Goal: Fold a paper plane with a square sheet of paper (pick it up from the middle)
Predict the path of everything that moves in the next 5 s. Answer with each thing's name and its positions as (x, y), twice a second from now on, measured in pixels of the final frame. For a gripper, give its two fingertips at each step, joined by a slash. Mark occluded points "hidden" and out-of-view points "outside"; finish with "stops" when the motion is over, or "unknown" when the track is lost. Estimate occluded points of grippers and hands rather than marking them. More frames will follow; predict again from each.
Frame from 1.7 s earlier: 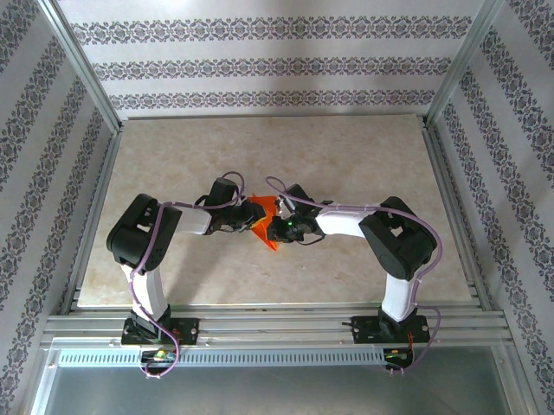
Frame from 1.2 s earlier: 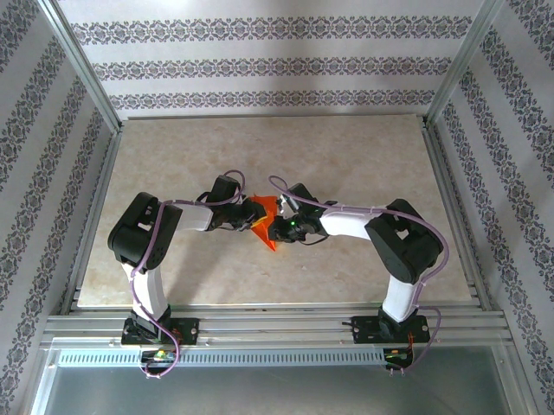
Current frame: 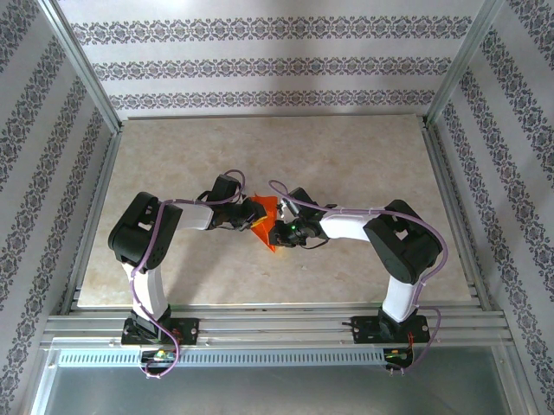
robot's left gripper: (262, 220)/(266, 217) (263, 220)/(266, 217) (263, 230)/(266, 228) stops
robot's right gripper: (270, 243)/(273, 243) (271, 244)/(273, 244) (273, 244)/(275, 244) (273, 243)/(275, 244) (274, 241)/(277, 241) (274, 232)/(274, 233) (272, 243)/(272, 243) (272, 246)/(272, 246) (277, 255)/(277, 255) (271, 242)/(271, 242) (273, 245)/(273, 245)

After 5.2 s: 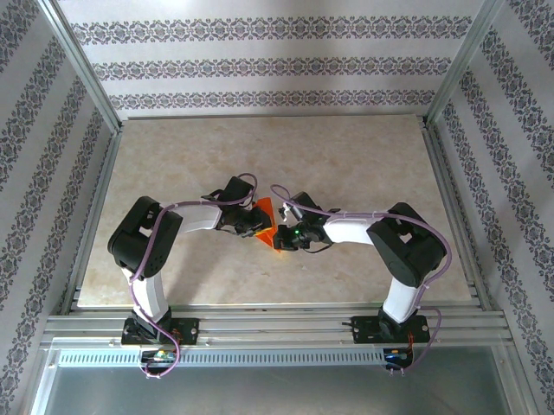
robot's left gripper: (266, 230)/(270, 227) (264, 226)/(268, 224) (256, 216)/(260, 214) (239, 199)/(243, 198) (258, 208)/(261, 207) (260, 212)/(263, 211) (248, 201)/(251, 199) (224, 188)/(230, 185) (240, 216)/(248, 208) (250, 219)/(257, 210) (252, 219)/(258, 211)
robot's right gripper: (275, 247)/(275, 247) (276, 248)/(276, 248) (277, 247)/(277, 247) (277, 247)/(277, 247) (277, 247)/(277, 247) (277, 247)/(277, 247) (277, 247)/(277, 247) (277, 246)/(277, 246) (273, 217)/(281, 217) (271, 221)/(276, 222) (269, 219)/(269, 219)

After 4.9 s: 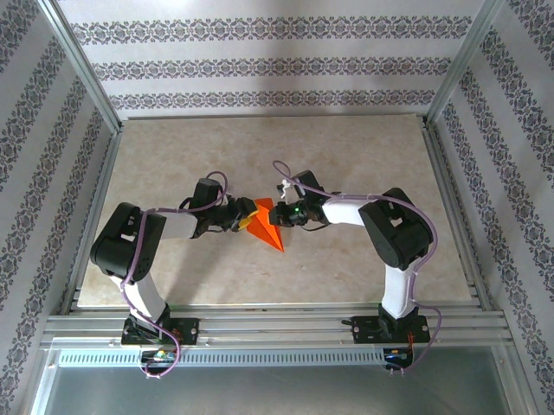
orange folded paper: (264, 221) (261, 212) (258, 205) (256, 200) (256, 199) (256, 198) (256, 198) (256, 198) (230, 183) (206, 201) (227, 207)
robot's left gripper: (252, 219)/(258, 211) (253, 208)/(260, 199) (254, 206)/(260, 200) (257, 199)/(260, 195) (258, 197)/(260, 195) (258, 197)/(260, 195) (258, 197)/(259, 195) (259, 195)/(259, 195) (235, 183)/(235, 183) (223, 201)/(224, 202) (235, 212)/(237, 214)
robot's right gripper: (269, 221)/(270, 221) (267, 206)/(267, 206) (262, 199)/(262, 199) (263, 193)/(263, 193) (263, 194)/(263, 194) (263, 194)/(263, 194) (264, 194)/(264, 194) (265, 193)/(266, 195) (304, 181)/(312, 186) (326, 190)/(344, 197) (331, 194)/(351, 201)

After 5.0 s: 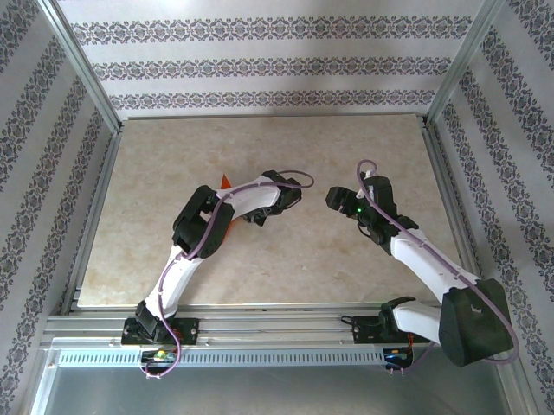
orange folded paper: (227, 207) (232, 211) (237, 214) (242, 214) (243, 214) (239, 214) (237, 214) (237, 214) (238, 214) (239, 214) (248, 215)
robot's left gripper: (235, 212)/(237, 213) (239, 217)/(244, 220) (263, 222)/(278, 225) (224, 226)/(238, 227) (222, 225)/(231, 226) (219, 226)/(224, 226) (218, 227)/(224, 226) (218, 227)/(224, 226) (218, 227)/(224, 226) (218, 227)/(224, 226) (218, 214)/(233, 211)
robot's right gripper: (331, 194)/(351, 201) (328, 199)/(346, 207) (324, 200)/(342, 210) (311, 200)/(329, 209) (301, 201)/(319, 210) (272, 215)/(286, 222) (249, 220)/(260, 228) (247, 221)/(252, 227) (245, 219)/(248, 222) (244, 221)/(245, 222) (260, 219)/(260, 219)

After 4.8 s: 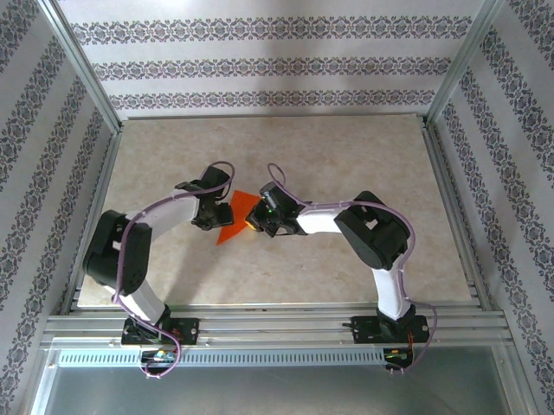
orange folded paper: (239, 214) (261, 216) (283, 217) (289, 218) (291, 219) (292, 222) (295, 225) (296, 225) stops
robot's left gripper: (215, 224)/(228, 222) (230, 217)/(250, 217) (264, 224)/(281, 238) (279, 230)/(286, 244) (280, 228)/(285, 238) (282, 229)/(284, 233) (282, 233)/(283, 234) (282, 236)/(283, 237) (285, 237)/(287, 238) (290, 236)/(291, 237) (291, 240)/(292, 240)
robot's right gripper: (248, 221)/(248, 221) (282, 223)/(282, 223) (292, 224)/(292, 224) (294, 223)/(295, 223) (294, 224)/(294, 225) (293, 219)/(298, 229) (307, 208)/(317, 224) (308, 219)/(325, 229) (304, 228)/(320, 235) (303, 230)/(318, 237) (302, 223)/(316, 231)

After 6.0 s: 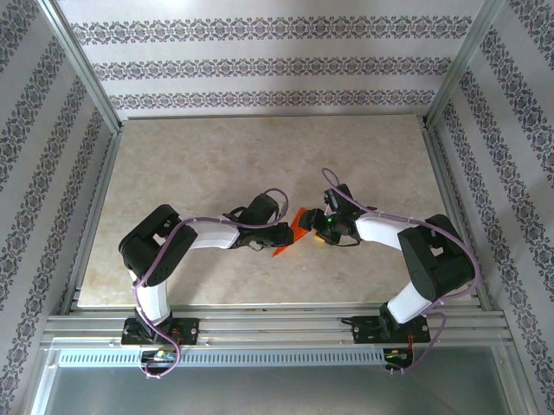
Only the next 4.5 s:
robot's right gripper: (301, 226)/(315, 235) (299, 227)/(316, 237) (299, 228)/(316, 237) (300, 224)/(317, 233) (301, 222)/(317, 228) (293, 218)/(309, 223) (293, 222)/(309, 228) stops

